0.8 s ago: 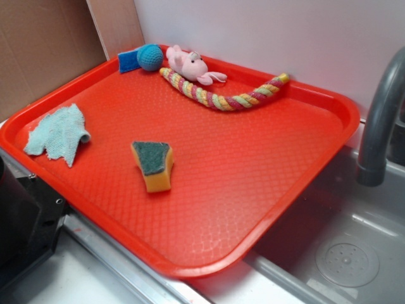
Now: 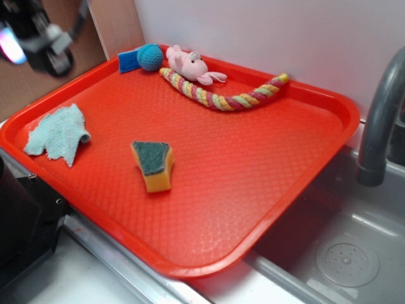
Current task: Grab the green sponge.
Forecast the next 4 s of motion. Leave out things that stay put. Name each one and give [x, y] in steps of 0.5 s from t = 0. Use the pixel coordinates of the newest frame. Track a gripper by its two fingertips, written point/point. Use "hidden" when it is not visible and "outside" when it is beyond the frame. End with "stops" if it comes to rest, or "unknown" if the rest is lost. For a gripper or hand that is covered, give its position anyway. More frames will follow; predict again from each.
green and yellow sponge: [153, 165] [153, 165] [153, 165] [153, 165] [149, 161] [127, 138] [71, 58] [63, 21] [69, 18]
robot's right gripper: [27, 63]/[63, 73] [103, 109]/[153, 103] [90, 151]/[149, 136] [124, 152]/[178, 148] [155, 170]/[202, 171] [131, 142]/[161, 141] [67, 51]/[88, 52] [75, 22]/[94, 28] [82, 17]/[98, 26]

